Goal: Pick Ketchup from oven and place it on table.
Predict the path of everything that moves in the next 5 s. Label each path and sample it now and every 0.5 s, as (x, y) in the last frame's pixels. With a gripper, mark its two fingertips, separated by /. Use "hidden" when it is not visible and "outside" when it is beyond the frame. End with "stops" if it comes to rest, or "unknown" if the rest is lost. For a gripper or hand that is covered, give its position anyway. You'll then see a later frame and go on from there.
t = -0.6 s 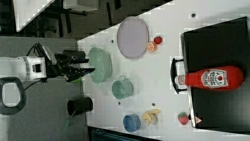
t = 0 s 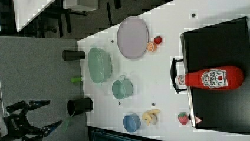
red ketchup bottle: (212, 79) (212, 79) (212, 79) (212, 79) (207, 79) (202, 80) (192, 71) (175, 43) (181, 36) (186, 32) (186, 32)
black robot gripper: (50, 102)/(63, 121) (102, 90)/(111, 112) (154, 79)/(159, 104) (199, 69)/(201, 96) (198, 70)/(200, 93) (197, 71)/(199, 90) (179, 66)/(182, 82) (129, 54)/(134, 67) (129, 66)/(134, 76) (132, 74)/(138, 83) (142, 72)/(148, 83)

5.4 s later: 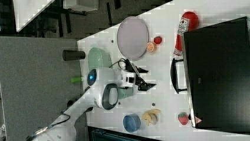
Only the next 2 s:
black robot gripper: (148, 71)/(156, 84) (127, 67)/(135, 81) (101, 61)/(109, 77) (84, 61)/(93, 78) (82, 65)/(90, 82)

